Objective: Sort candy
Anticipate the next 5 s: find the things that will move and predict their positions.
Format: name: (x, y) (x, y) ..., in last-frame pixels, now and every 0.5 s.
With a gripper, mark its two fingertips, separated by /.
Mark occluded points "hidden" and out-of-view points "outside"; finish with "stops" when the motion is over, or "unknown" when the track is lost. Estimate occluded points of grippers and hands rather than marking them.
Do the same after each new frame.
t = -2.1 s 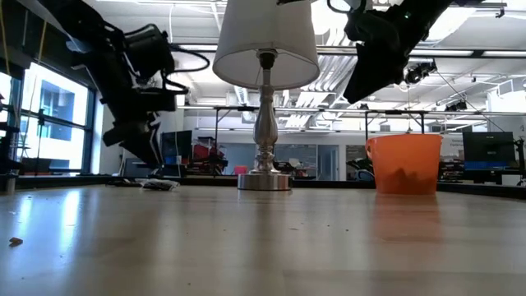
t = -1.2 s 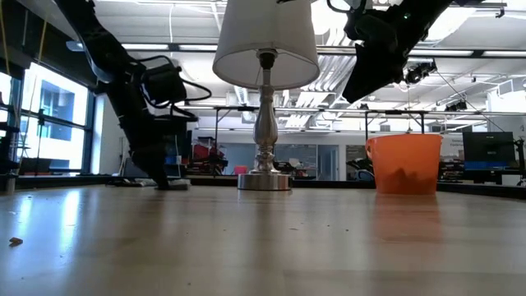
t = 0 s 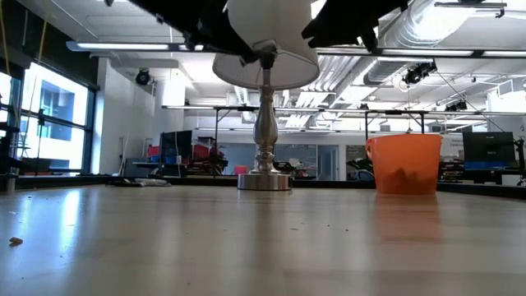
silver and brown wrapped candy: (258, 52) (261, 35) (260, 22) (259, 24) (261, 31) (303, 51) (364, 65) hidden hidden hidden hidden
robot's left gripper: (250, 54)/(250, 54) (254, 35)/(254, 35) (256, 23)/(256, 23) (256, 23)/(256, 23) (255, 25)/(256, 25) (233, 56)/(236, 57) (220, 73)/(224, 74) (219, 73)/(224, 73) (219, 73)/(223, 74) (180, 106)/(182, 110) (134, 139)/(133, 145)
robot's right gripper: (304, 35)/(309, 43) (275, 23)/(282, 32) (271, 11)/(277, 22) (273, 13)/(273, 14) (274, 18)/(274, 18) (305, 45)/(305, 45) (445, 35)/(445, 35) outside outside outside outside/(520, 39)

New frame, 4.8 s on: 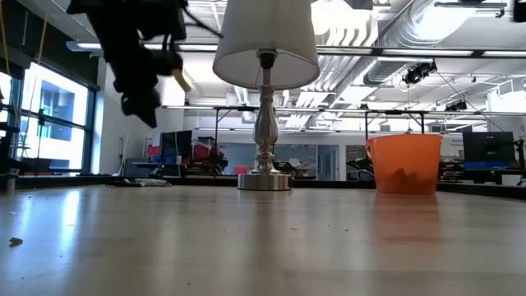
robot's left gripper: (154, 119)/(156, 124) (131, 157)/(132, 161) (136, 160)/(138, 162) (115, 165)/(115, 166) (131, 165)/(132, 166) (123, 164)/(123, 168) (125, 172)/(124, 177) (122, 177)/(122, 177) (120, 172)/(120, 172) (121, 176)/(119, 179) (131, 171)/(130, 177)
robot's right gripper: outside (508, 44)/(495, 61) (469, 73)/(461, 81) (453, 79)/(447, 85) (447, 79)/(442, 85) (441, 80)/(436, 85) (440, 80)/(436, 85) (436, 80)/(432, 85) (433, 80)/(429, 85) (429, 80)/(426, 84) (427, 79)/(424, 84)

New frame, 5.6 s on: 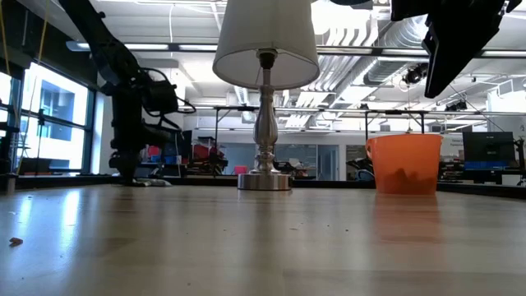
dark wrapped candy bar: (131, 183) (135, 183) (137, 182) (138, 181) (138, 181) (138, 181) (138, 181) (131, 182) (124, 182) (153, 150) hidden
robot's left gripper: (131, 172)/(130, 180) (133, 173)/(133, 179) (136, 176)/(136, 176) (139, 184)/(139, 184) (145, 179)/(145, 179) (156, 160)/(156, 163) (142, 162)/(142, 169) (129, 180)/(130, 186) (123, 184)/(123, 185) (146, 158)/(146, 158) (224, 57)/(224, 57)
robot's right gripper: (432, 96)/(429, 98) (431, 95)/(428, 97) (431, 95)/(428, 97) (429, 95)/(426, 97) (422, 97)/(419, 98) (420, 98)/(417, 99) (421, 98)/(418, 99) (422, 98)/(419, 99) (422, 98)/(419, 99) (421, 98)/(418, 99) (341, 62)/(345, 65)

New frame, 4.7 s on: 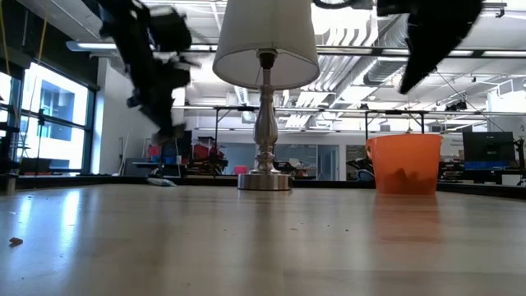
dark wrapped candy bar: (168, 134) hidden hidden hidden hidden hidden hidden hidden hidden hidden (362, 41)
robot's left gripper: (171, 134)/(171, 134) (236, 18)/(236, 18) outside outside outside outside outside outside outside (224, 0)/outside (188, 29)/(194, 30)
robot's right gripper: (405, 94)/(404, 95) (311, 39)/(317, 43) (288, 2)/(294, 12) outside/(276, 3) outside outside outside outside outside (305, 40)/(305, 40) outside

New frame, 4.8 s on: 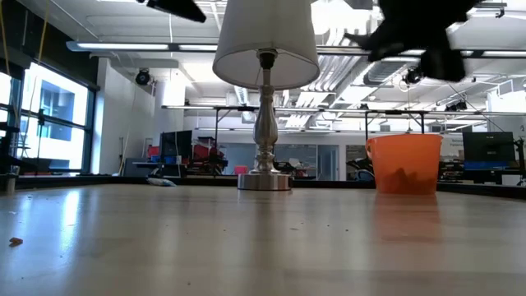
robot's left gripper: (200, 19)/(205, 19) (180, 39)/(186, 40) (179, 37)/(185, 39) (179, 37)/(185, 39) (155, 89)/(154, 93) (170, 120)/(165, 124) (158, 146)/(166, 147) (157, 156)/(164, 158) (156, 157)/(152, 162) (163, 158)/(157, 163) (163, 176)/(157, 182)
robot's right gripper: (364, 60)/(364, 60) outside outside outside outside outside outside/(398, 10) (421, 55)/(426, 56) (444, 76)/(454, 76) (437, 76)/(446, 75) (434, 77)/(443, 76)

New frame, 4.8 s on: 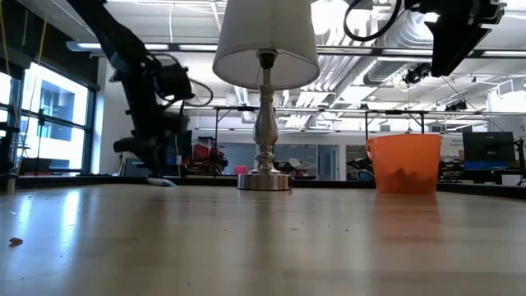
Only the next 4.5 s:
silvery white wrapped candy: (161, 182) (161, 182) (161, 182) (161, 182) (161, 182) (158, 181) (153, 180) (148, 179) (178, 135) (208, 90)
robot's left gripper: (164, 168)/(158, 172) (170, 175)/(165, 181) (165, 174)/(160, 179) (167, 177)/(162, 182) (171, 180)/(167, 186) (169, 182)/(165, 188) (165, 185)/(164, 186) (160, 181)/(160, 181) (169, 164)/(169, 164) (220, 94)/(220, 94)
robot's right gripper: (435, 77)/(444, 76) (433, 77)/(442, 76) (431, 77)/(441, 76) (431, 76)/(440, 76) (430, 76)/(440, 75) (425, 75)/(435, 75) (424, 75)/(434, 75) (424, 75)/(434, 75) (421, 74)/(431, 74) (379, 56)/(390, 60)

